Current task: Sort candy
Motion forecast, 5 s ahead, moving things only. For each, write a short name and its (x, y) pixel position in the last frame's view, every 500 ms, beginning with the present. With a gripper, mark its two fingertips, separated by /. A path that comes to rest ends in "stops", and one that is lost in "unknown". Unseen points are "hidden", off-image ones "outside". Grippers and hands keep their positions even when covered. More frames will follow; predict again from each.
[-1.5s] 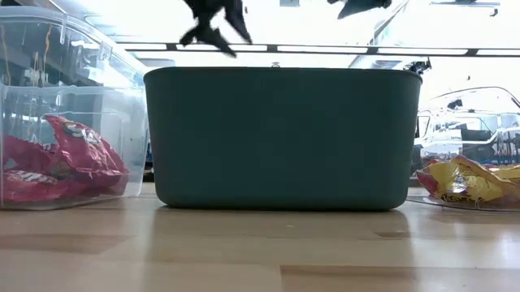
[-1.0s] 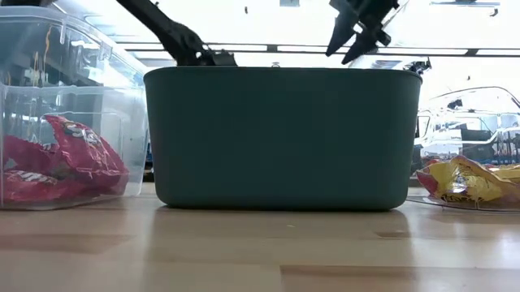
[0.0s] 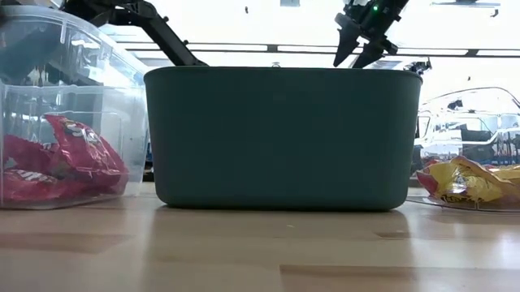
robot's left gripper: (231, 183)/(239, 182) (250, 96)/(250, 96) (243, 59)/(243, 57) (252, 66)/(250, 51) (221, 82)/(227, 71) (218, 82)/(224, 71) (216, 86)/(221, 75) (214, 86)/(220, 75) (203, 38)/(209, 25) (208, 31)/(214, 18) (216, 38)/(222, 25)
robot's right gripper: (335, 66)/(351, 73) (335, 67)/(350, 72) (333, 65)/(345, 71) (330, 60)/(340, 71) (299, 92)/(312, 106) (280, 145)/(297, 155) (282, 173)/(287, 177) (290, 192)/(290, 190) (291, 167)/(291, 167) (284, 88)/(284, 88) (292, 106)/(292, 106)

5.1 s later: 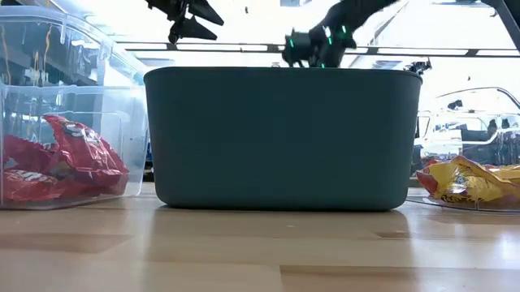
robot's left gripper: (216, 38)/(222, 25) (216, 38)/(222, 26) (216, 38)/(222, 26) (218, 35)/(223, 22) outside outside outside outside (154, 11)/(154, 10) (146, 28)/(146, 28) (146, 31)/(146, 31)
robot's right gripper: (301, 128)/(301, 128) (305, 160)/(311, 162) (306, 190)/(319, 191) (321, 189)/(322, 189) (332, 81)/(332, 81) (334, 75)/(333, 76) (326, 43)/(317, 70) (354, 5)/(345, 29) outside outside (428, 3)/(428, 3)

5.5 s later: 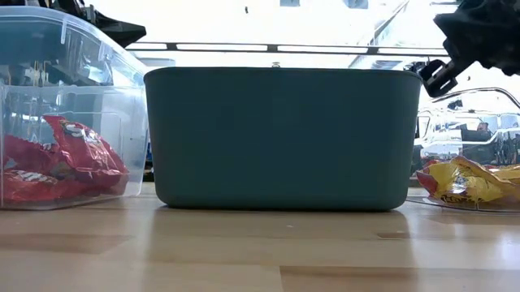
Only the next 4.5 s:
robot's left gripper: (146, 31)/(146, 31) (146, 31)/(146, 31) (144, 28)/(144, 28) (138, 47)/(138, 47) (138, 69)/(138, 69) stops
robot's right gripper: (435, 18)/(435, 18) (440, 75)/(440, 75) (447, 83)/(447, 83) (452, 34)/(452, 35) stops

